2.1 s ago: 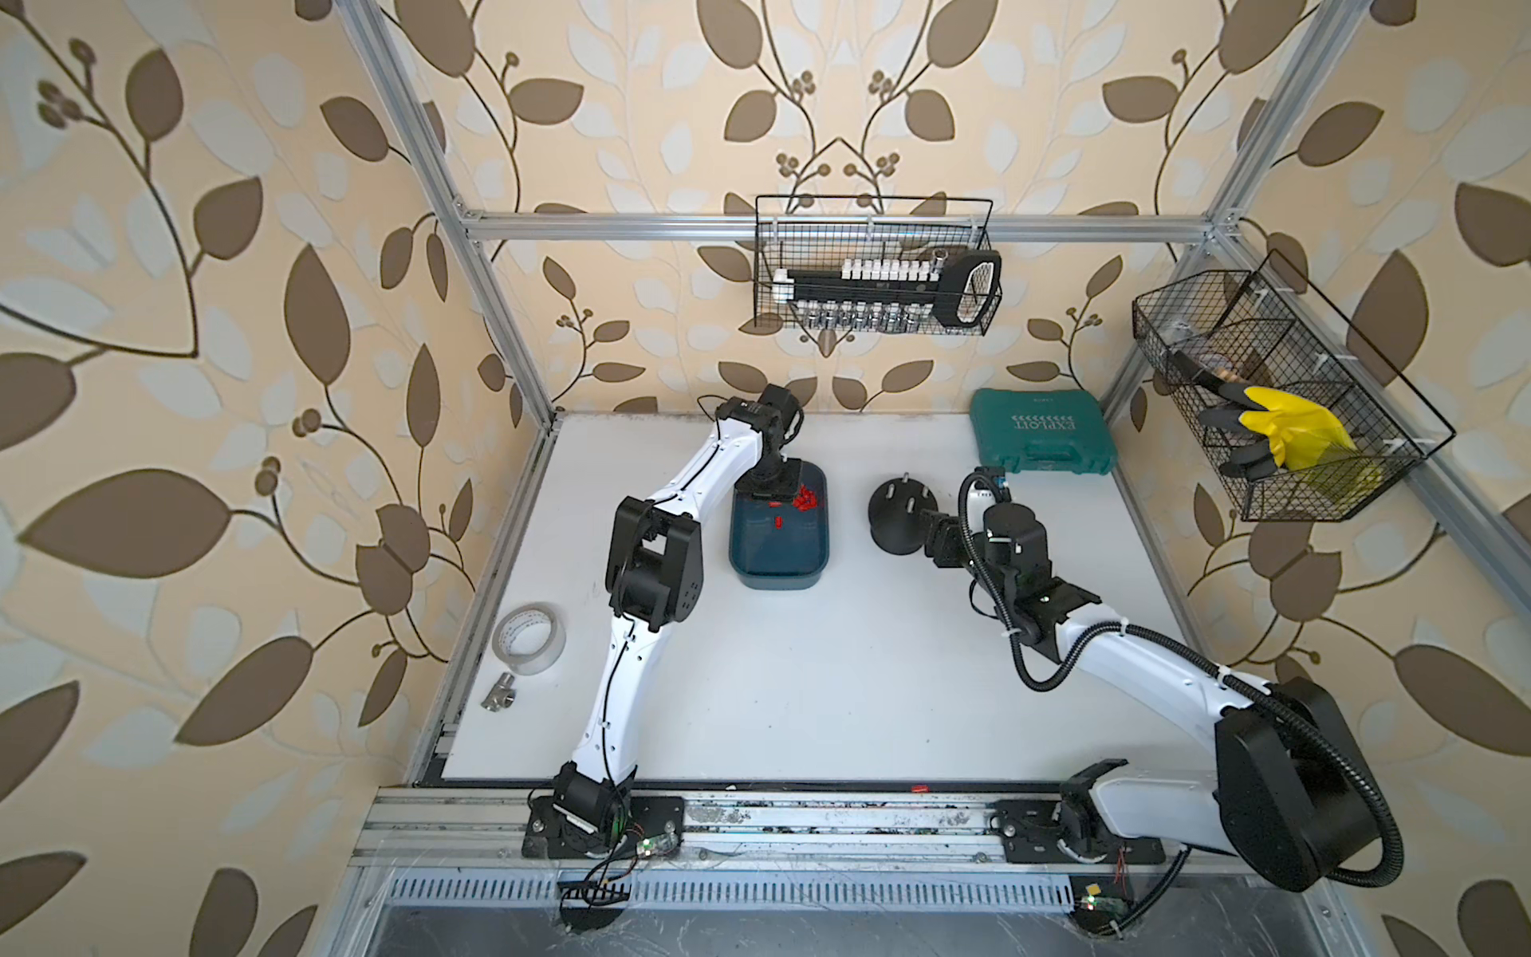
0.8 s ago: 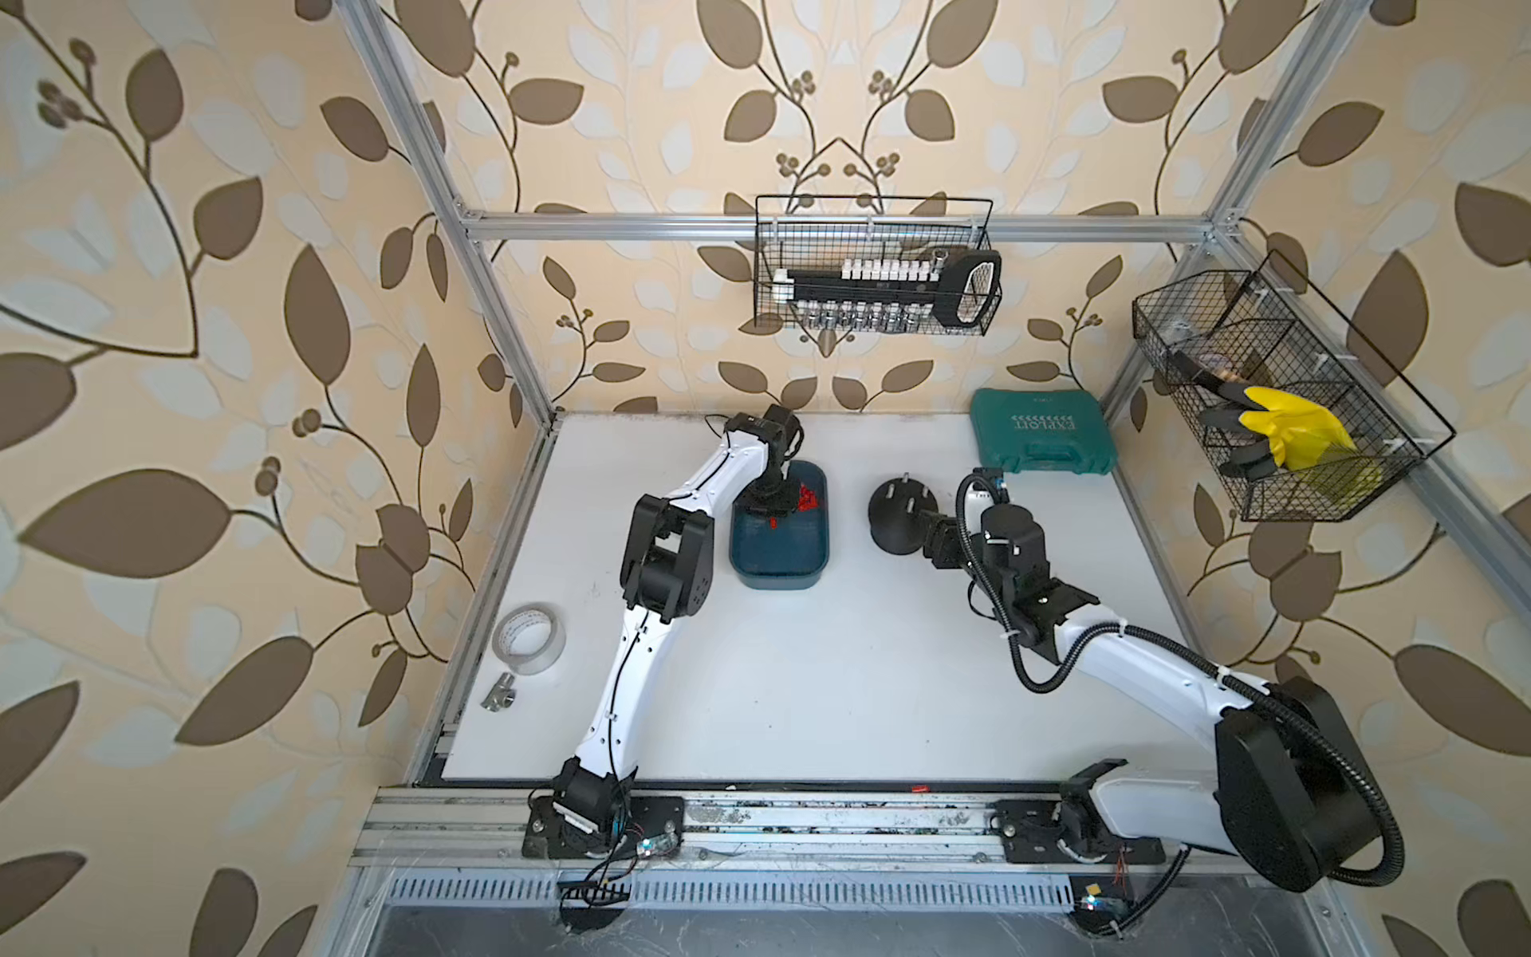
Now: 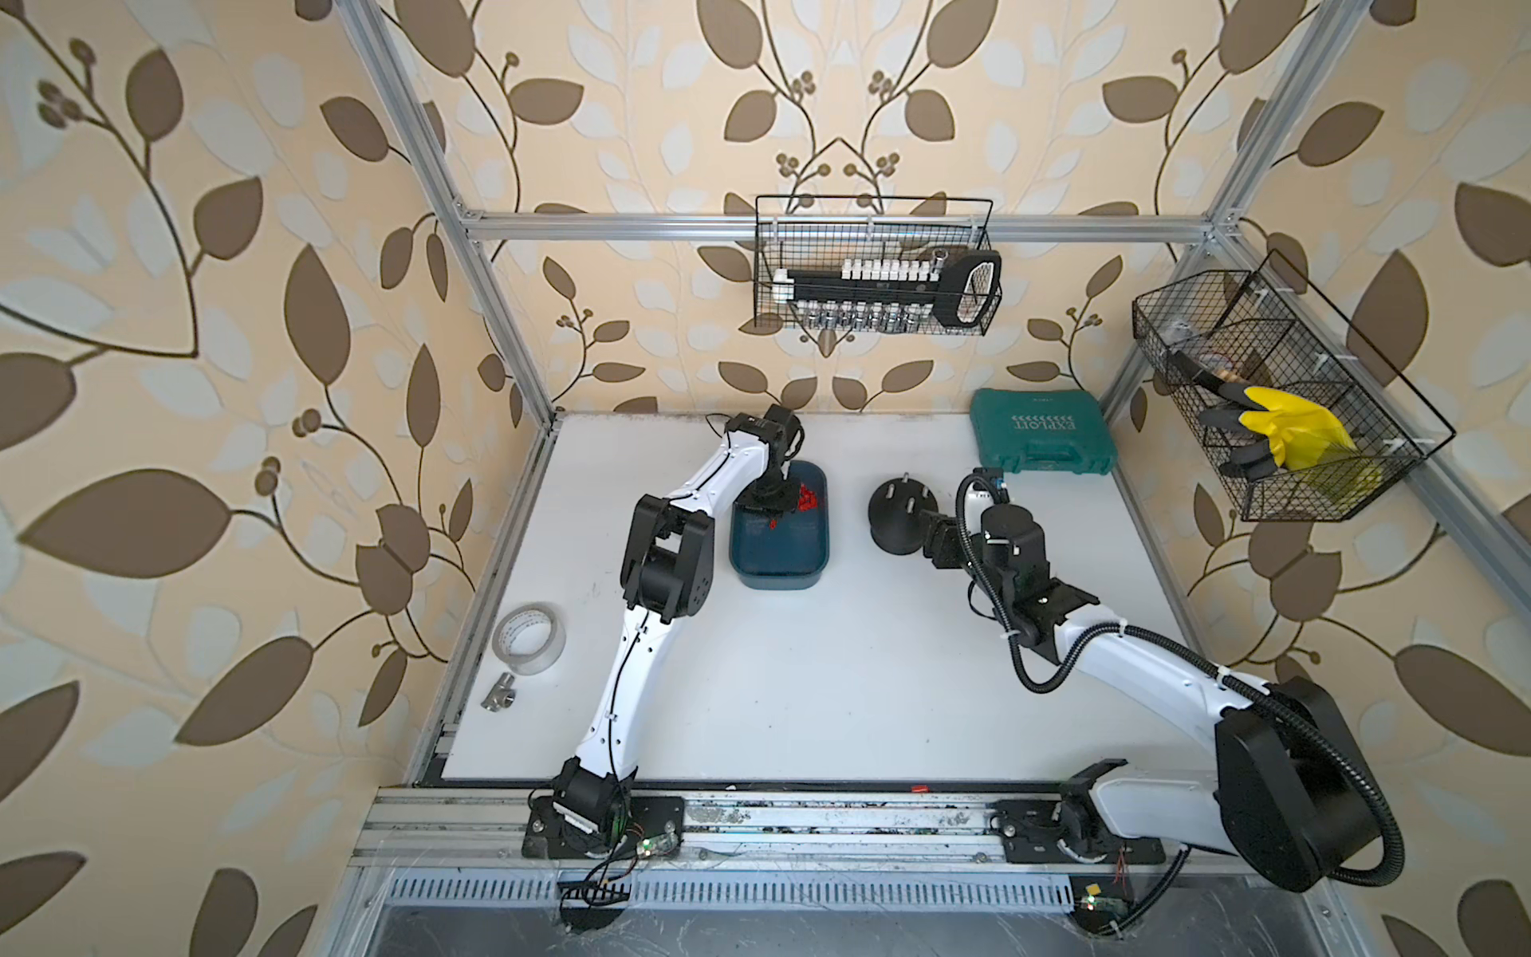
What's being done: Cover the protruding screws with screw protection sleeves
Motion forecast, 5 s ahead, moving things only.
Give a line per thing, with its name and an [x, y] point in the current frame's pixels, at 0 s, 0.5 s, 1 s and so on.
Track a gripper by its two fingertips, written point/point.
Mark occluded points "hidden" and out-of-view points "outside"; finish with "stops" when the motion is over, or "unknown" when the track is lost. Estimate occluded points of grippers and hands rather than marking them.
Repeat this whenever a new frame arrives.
red screw protection sleeve: hidden hidden hidden hidden [895, 459] [899, 423] [902, 447] [895, 476] hidden hidden hidden
robot's left gripper: [774, 517]/[780, 518] [775, 517]/[779, 518] [788, 485]/[791, 485] [855, 433]/[860, 433] [897, 446]/[900, 445] [901, 411]/[904, 411] [906, 436]/[909, 436] [901, 461]/[905, 461] stops
robot's right gripper: [922, 514]/[960, 514] [921, 514]/[959, 514] [921, 514]/[959, 515] [961, 500]/[1000, 509] [939, 497]/[965, 503] [948, 502]/[973, 507] [958, 530]/[987, 537] stops

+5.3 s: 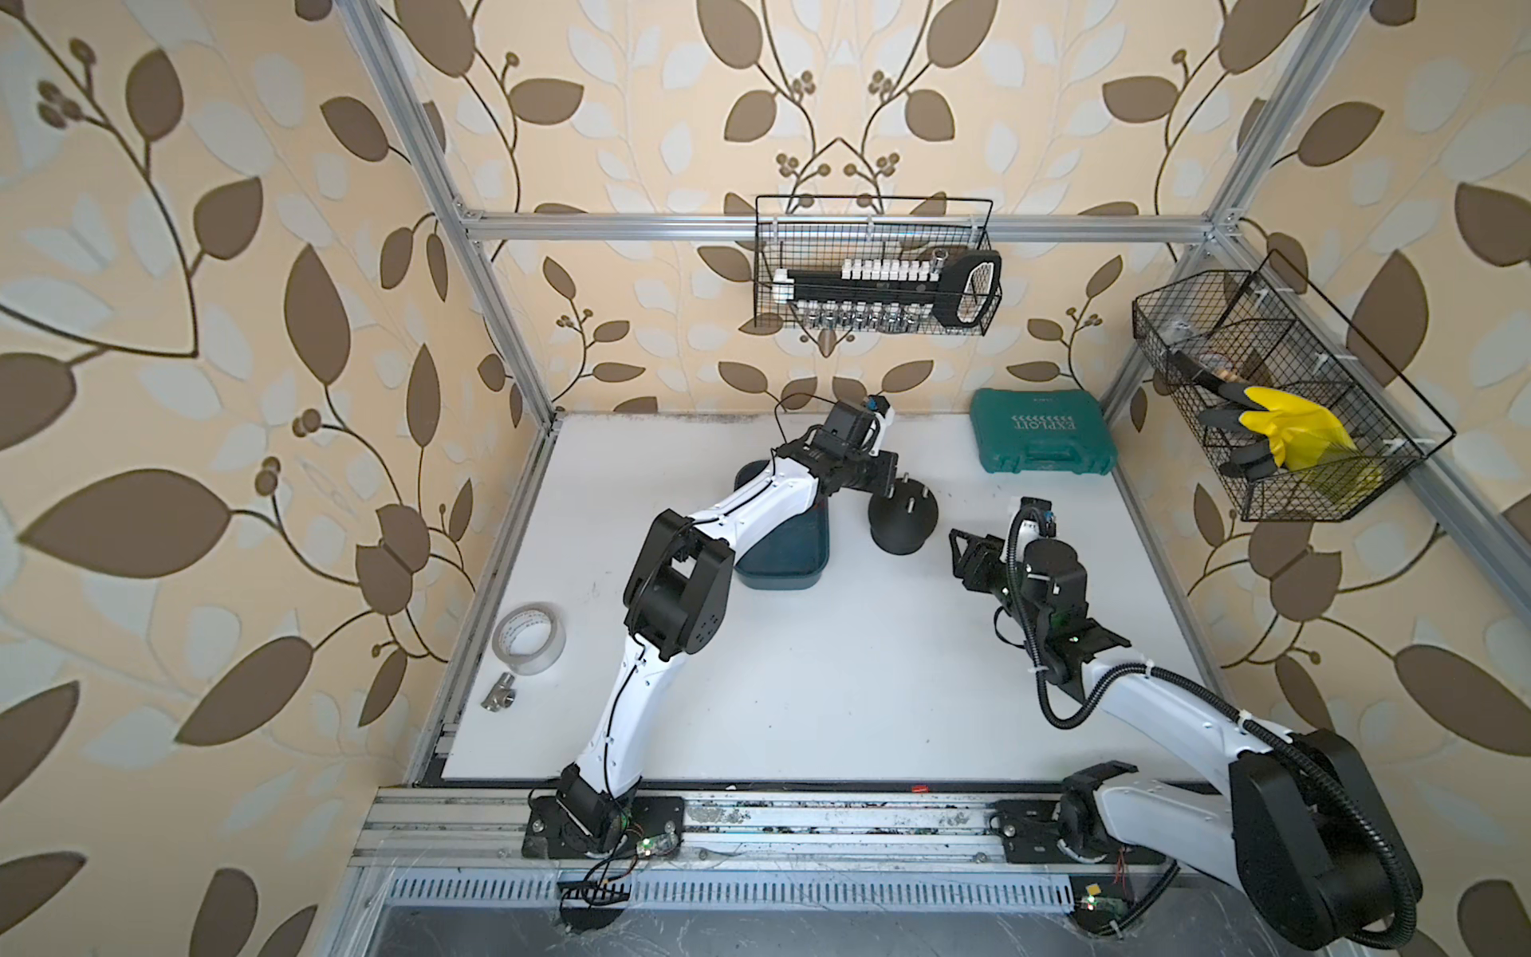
robot's left gripper: [893, 472]/[896, 473] [896, 459]/[899, 459] [866, 442]/[868, 443] [864, 436]/[864, 438] [871, 449]/[871, 451] [872, 453]/[872, 456] [870, 449]/[871, 457] [858, 462]/[862, 478] [859, 459]/[862, 475] [864, 470]/[866, 477] [865, 473]/[865, 474]
robot's right gripper: [953, 533]/[985, 539] [947, 535]/[979, 540] [907, 496]/[916, 482] [894, 479]/[893, 461] [881, 472]/[878, 458] [871, 470]/[868, 460] [867, 467]/[867, 467] [879, 461]/[879, 460] [876, 471]/[876, 470] stops

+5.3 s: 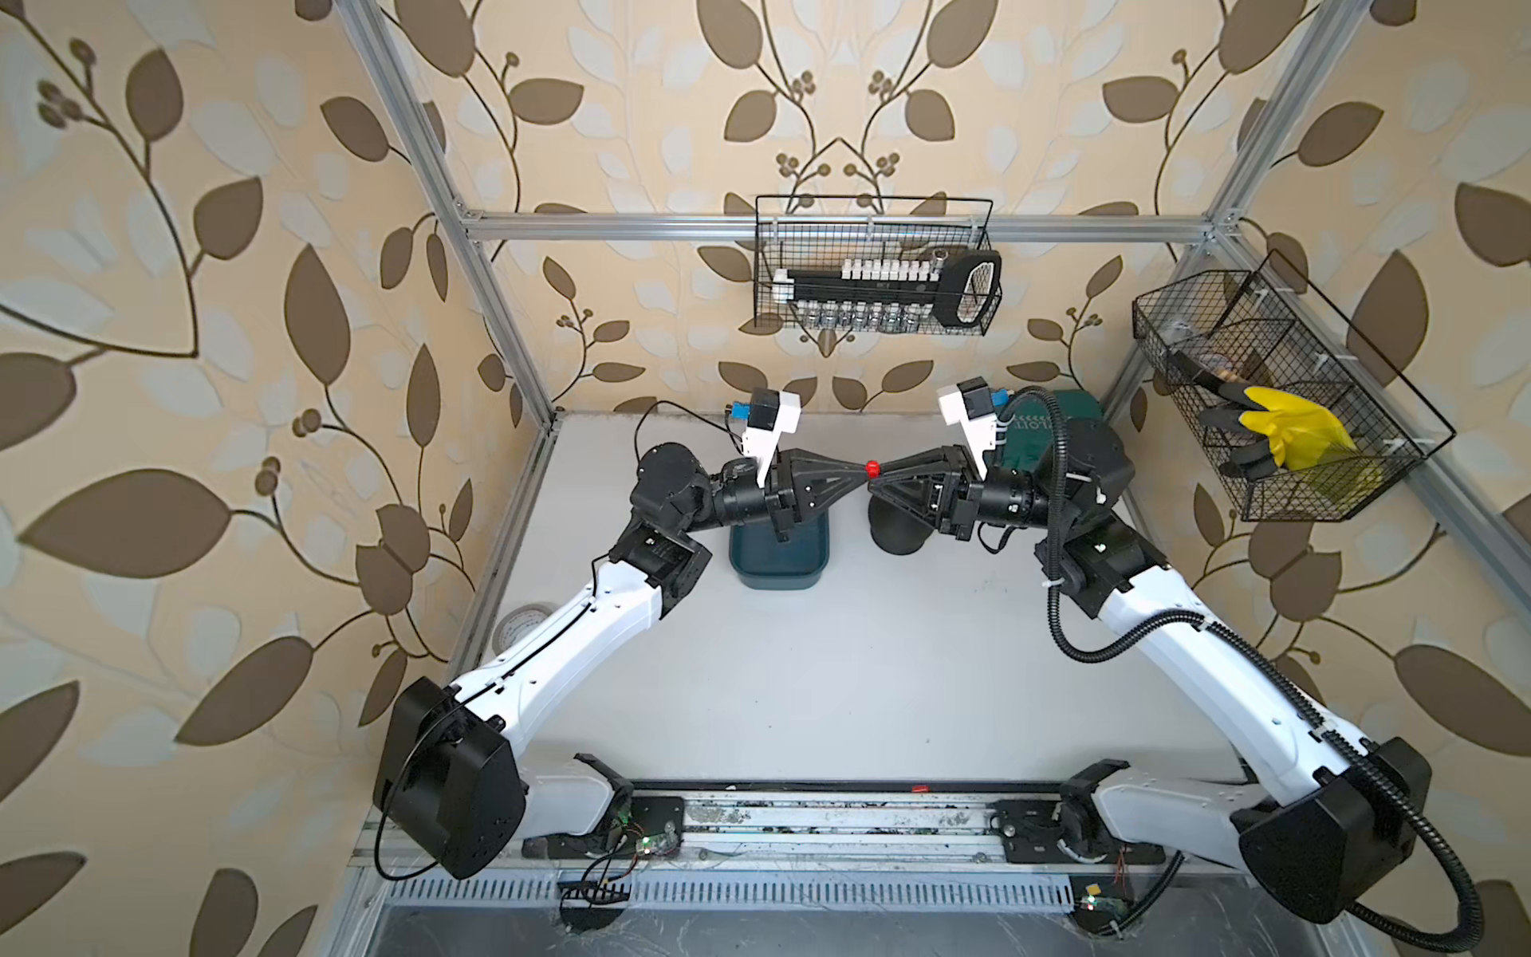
red screw protection sleeve: [871, 469] [871, 490] [869, 509] [868, 514] [868, 511] [863, 488] [857, 489] [850, 506] stops
robot's left gripper: [867, 473]/[867, 475] [865, 491]/[865, 492] [864, 509]/[864, 511] [863, 512]/[864, 513] [863, 511]/[863, 512] [850, 495]/[859, 515] [834, 490]/[863, 526] [840, 498]/[857, 520] [842, 498]/[862, 522] [834, 492]/[859, 518] [831, 488]/[859, 519]
robot's right gripper: [869, 483]/[869, 475] [883, 489]/[885, 468] [872, 502]/[872, 491] [870, 501]/[869, 497] [869, 500]/[869, 499] [865, 480]/[865, 480] [851, 489]/[852, 489] stops

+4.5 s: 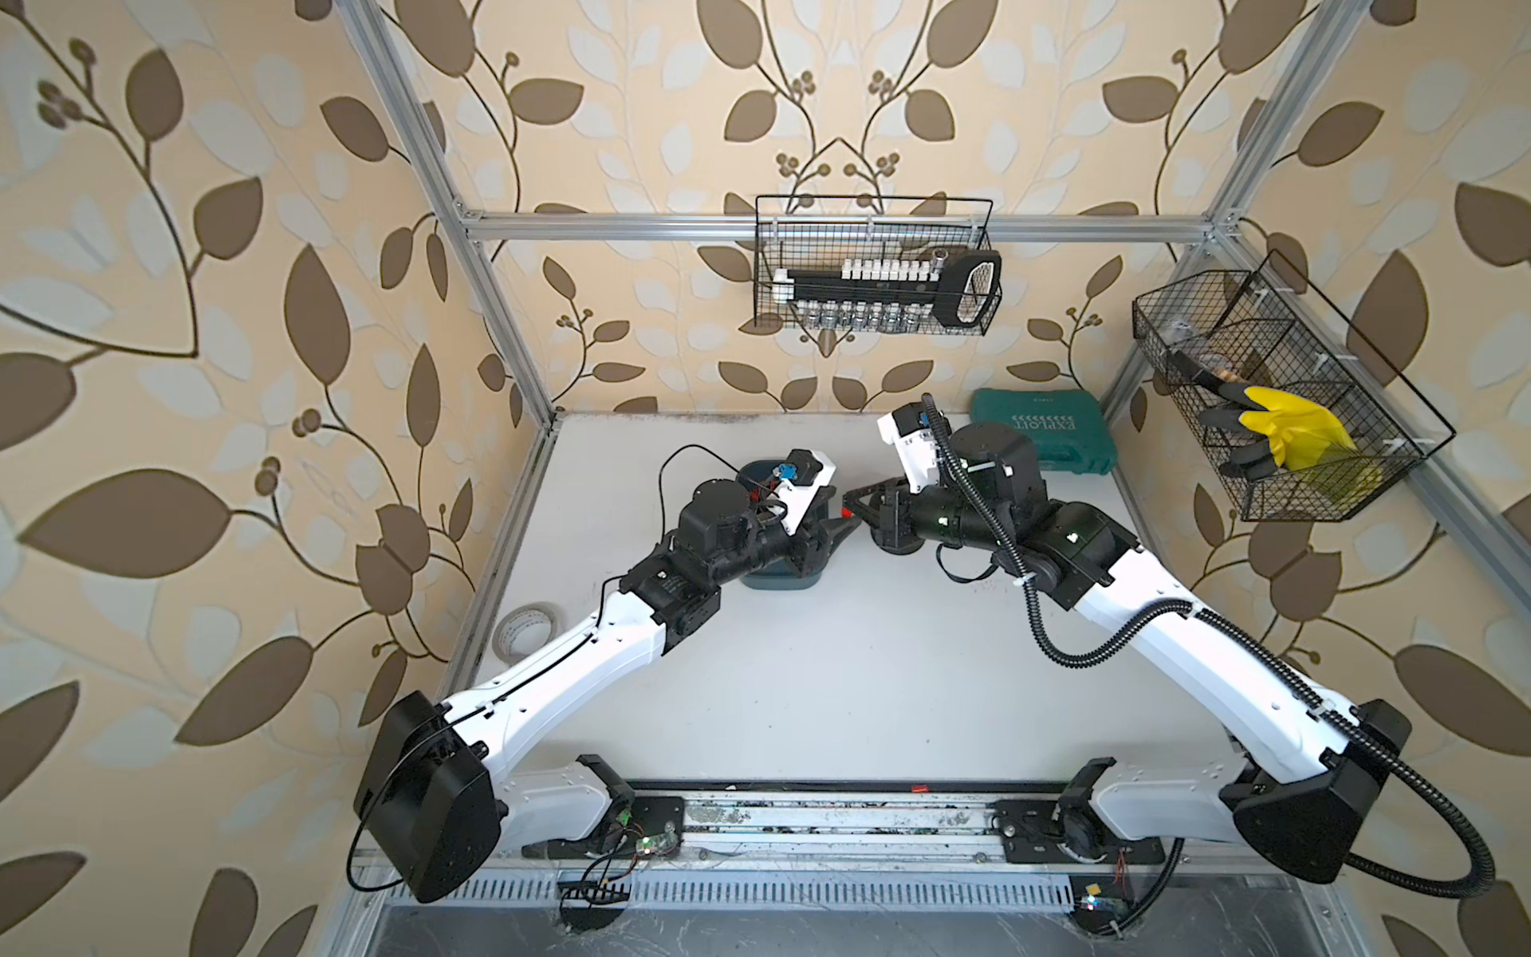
red screw protection sleeve: [847, 512] [844, 510] [844, 508] [844, 507] [844, 506] [876, 484] [896, 474] [918, 481] [926, 473] [927, 468] [921, 485]
robot's left gripper: [834, 492]/[859, 518] [831, 488]/[859, 519] [840, 492]/[856, 510] [849, 503]/[853, 507] [844, 497]/[856, 512] [814, 536]/[838, 564] [793, 548]/[819, 572] [741, 573]/[776, 593] [724, 615]/[771, 638] [730, 604]/[779, 629] [731, 602]/[782, 628]
robot's right gripper: [845, 500]/[847, 500] [845, 497]/[846, 497] [843, 497]/[844, 497] [842, 494]/[843, 494] [840, 497]/[841, 497] [882, 468]/[883, 468] [898, 461]/[898, 462] [924, 469]/[924, 470] [931, 452]/[932, 453] [931, 455]/[932, 456] [922, 473]/[922, 474]

